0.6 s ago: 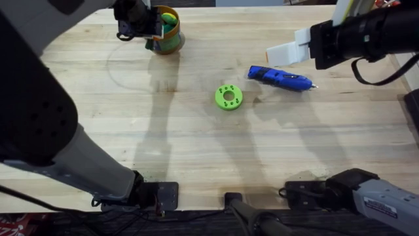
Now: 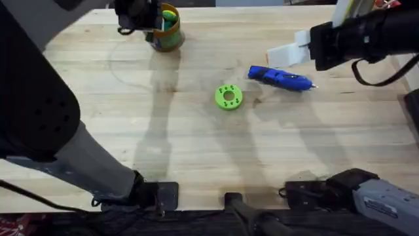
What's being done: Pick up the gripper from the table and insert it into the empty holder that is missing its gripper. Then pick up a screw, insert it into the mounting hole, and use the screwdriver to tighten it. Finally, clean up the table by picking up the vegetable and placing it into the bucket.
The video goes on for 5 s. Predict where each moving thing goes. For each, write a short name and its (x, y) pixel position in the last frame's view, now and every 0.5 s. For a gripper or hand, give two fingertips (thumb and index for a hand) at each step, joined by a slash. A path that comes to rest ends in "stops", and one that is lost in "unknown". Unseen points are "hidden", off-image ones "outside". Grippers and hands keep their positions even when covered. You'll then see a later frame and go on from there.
toy carrot with green leaves: (153, 29) (154, 27) (154, 24) (155, 21) (155, 16) (155, 12) stops
blue electric screwdriver: (281, 78) (281, 78) (281, 78) (281, 78) (281, 78) (281, 78) (281, 78) (281, 78) (281, 78) (278, 86) (275, 95)
left gripper: (160, 26)/(147, 26) (159, 22)/(147, 22) (159, 18)/(147, 18) (165, 15)/(142, 14) (174, 13)/(136, 10) outside outside (168, 70)/(123, 66) (168, 73)/(124, 71) (165, 73)/(121, 72) (160, 72)/(118, 72)
right gripper: (267, 56)/(313, 49) (267, 56)/(313, 48) (267, 56)/(312, 48) (266, 56)/(312, 48) (266, 56)/(312, 48) (266, 55)/(312, 48) (265, 55)/(311, 47) (267, 56)/(313, 48) (273, 60)/(318, 53) (282, 64)/(324, 57) (292, 67)/(331, 60)
hand on the right: outside outside outside outside outside outside outside outside (282, 132)/(287, 127) (277, 128)/(286, 121) (272, 123)/(285, 114)

